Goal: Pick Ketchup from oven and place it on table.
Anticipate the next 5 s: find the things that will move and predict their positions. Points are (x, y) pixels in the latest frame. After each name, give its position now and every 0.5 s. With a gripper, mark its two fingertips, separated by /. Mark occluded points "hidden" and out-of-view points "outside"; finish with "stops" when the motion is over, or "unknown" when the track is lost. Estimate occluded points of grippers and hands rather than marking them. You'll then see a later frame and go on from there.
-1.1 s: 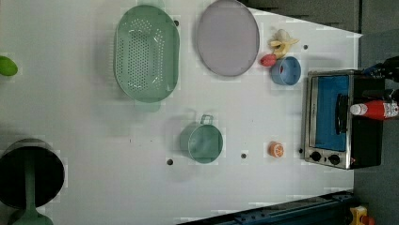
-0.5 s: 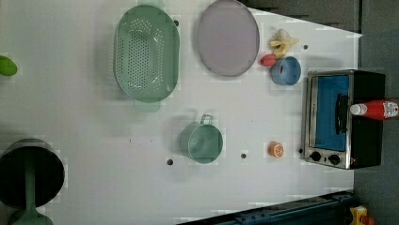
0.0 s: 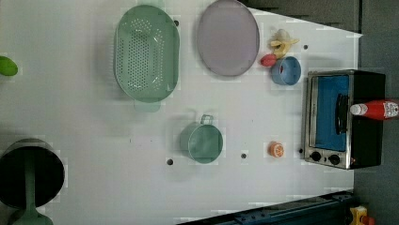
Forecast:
red ketchup bottle: (377, 110) (377, 110) (377, 110) (376, 111) (375, 114) (377, 112) (384, 111) (390, 92) (375, 76) (329, 90) (290, 107)
robot gripper: outside outside outside (382, 101)/(382, 124) (373, 103)/(375, 126) (377, 102)/(378, 123) (385, 100)/(387, 122) (389, 78)/(396, 104) (366, 61)/(383, 87) (316, 79)/(338, 101) (278, 98)/(297, 115)

